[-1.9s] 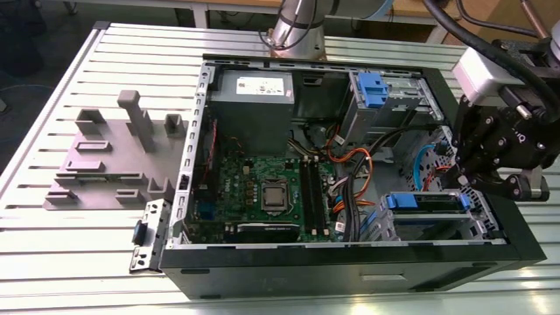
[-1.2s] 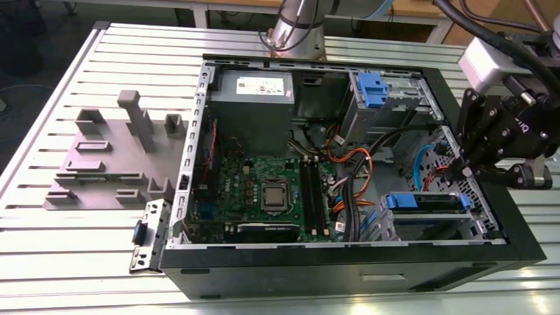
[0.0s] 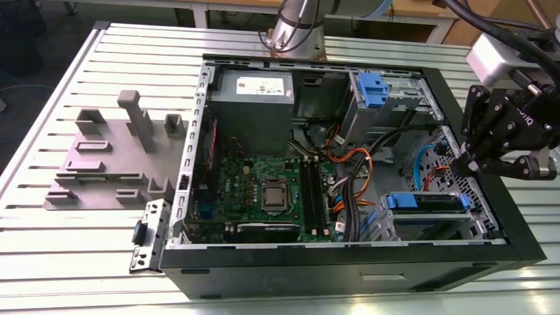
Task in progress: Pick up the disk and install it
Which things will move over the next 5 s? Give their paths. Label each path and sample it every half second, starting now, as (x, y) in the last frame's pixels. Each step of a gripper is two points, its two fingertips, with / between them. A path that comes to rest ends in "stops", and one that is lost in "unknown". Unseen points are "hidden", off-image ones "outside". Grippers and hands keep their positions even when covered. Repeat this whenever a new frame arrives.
gripper: (459, 171)/(460, 172) (461, 174)/(461, 174) (462, 171)/(462, 172) (462, 167)/(465, 173) (460, 164)/(467, 177) (460, 165)/(468, 178) (463, 164)/(471, 177) stops

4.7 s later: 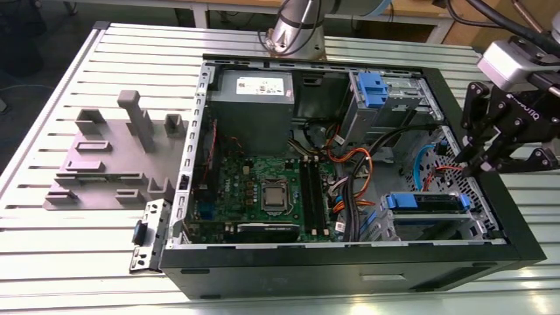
gripper: (463, 162)/(472, 174) (462, 160)/(470, 172) (462, 162)/(470, 173) (464, 165)/(468, 170) (466, 168)/(469, 172) (465, 168)/(472, 177) (465, 171)/(473, 180) (467, 173)/(470, 177) (463, 172)/(467, 176) stops

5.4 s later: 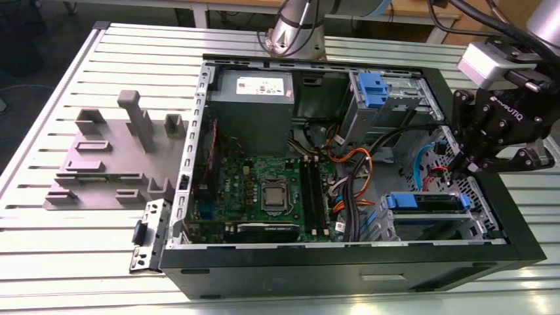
black SATA power connector with coloured wires: (450, 171) (449, 171) (449, 171) (449, 172) (448, 174) (447, 175) (446, 177) (445, 178) (443, 179) stops
gripper: (456, 172)/(460, 176) (454, 172)/(458, 176) (454, 172)/(458, 176) (455, 173)/(458, 177) (454, 173)/(457, 177) (452, 174)/(454, 178) (452, 176)/(455, 180) (452, 178)/(455, 183) (448, 182)/(451, 186) stops

